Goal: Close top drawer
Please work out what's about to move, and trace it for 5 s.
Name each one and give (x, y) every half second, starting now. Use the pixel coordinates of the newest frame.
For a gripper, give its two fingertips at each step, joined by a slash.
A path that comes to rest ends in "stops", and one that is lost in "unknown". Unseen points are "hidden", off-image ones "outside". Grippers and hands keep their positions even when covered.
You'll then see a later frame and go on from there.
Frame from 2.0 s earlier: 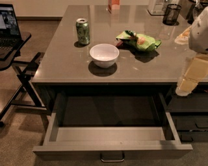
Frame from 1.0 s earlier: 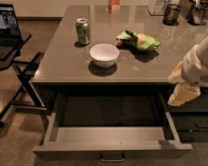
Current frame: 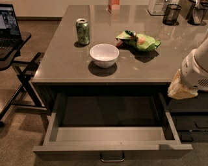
white gripper with tan fingers: (168, 92)/(169, 95) (172, 111)/(173, 115) (180, 135)/(181, 140) (184, 150)/(186, 155) (179, 155)/(181, 160) (171, 161)/(173, 165) (158, 165)/(160, 165) outside outside outside (120, 160)/(123, 165)

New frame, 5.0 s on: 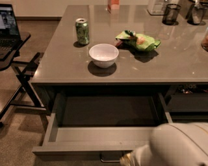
white gripper with tan fingers: (120, 160)/(123, 165) (111, 140)/(125, 165) (110, 139)/(125, 164) (119, 142)/(127, 157) (131, 138)/(135, 147) (133, 139)/(135, 146) (138, 139)/(141, 146) (150, 140)/(152, 146) (154, 141)/(156, 147) (157, 142)/(159, 149) (156, 149)/(158, 155)

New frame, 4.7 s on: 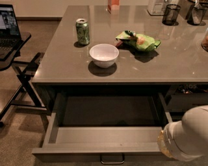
gray drawer with metal handle: (112, 130) (112, 130) (112, 130) (112, 129) (112, 128) (112, 127) (112, 125) (111, 116) (111, 112) stops
white gripper with tan fingers: (158, 143)/(161, 149) (155, 152)/(157, 158) (153, 156)/(155, 162) (151, 156)/(153, 162) (150, 154)/(153, 162) (148, 150)/(154, 163) (147, 147)/(155, 164) (147, 146)/(150, 156) (147, 149)/(148, 154) (144, 148)/(150, 160) (141, 137)/(156, 165)

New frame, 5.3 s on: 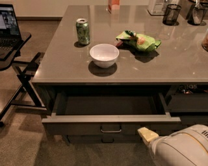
white gripper with tan fingers: (138, 130)/(158, 165) (147, 133)/(161, 163) (155, 136)/(164, 161) (154, 129)/(165, 157) (154, 125)/(178, 165) (153, 126)/(177, 165) (153, 126)/(175, 165) (152, 129)/(173, 164) (152, 138)/(163, 157) (148, 140)/(150, 145) (142, 130)/(143, 134)

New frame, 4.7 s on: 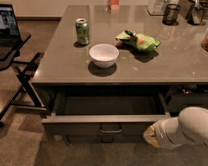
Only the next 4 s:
gray drawer with metal handle: (111, 111) (111, 109) (110, 108) (110, 105) (110, 102) (110, 100) (110, 98) stops
white gripper with tan fingers: (144, 135)/(145, 139) (140, 127)/(142, 132) (138, 120)/(140, 124) (139, 115)/(140, 119) (139, 110)/(140, 114) (138, 106)/(139, 110) (138, 105)/(139, 108) (139, 104)/(140, 113) (139, 101)/(142, 126)

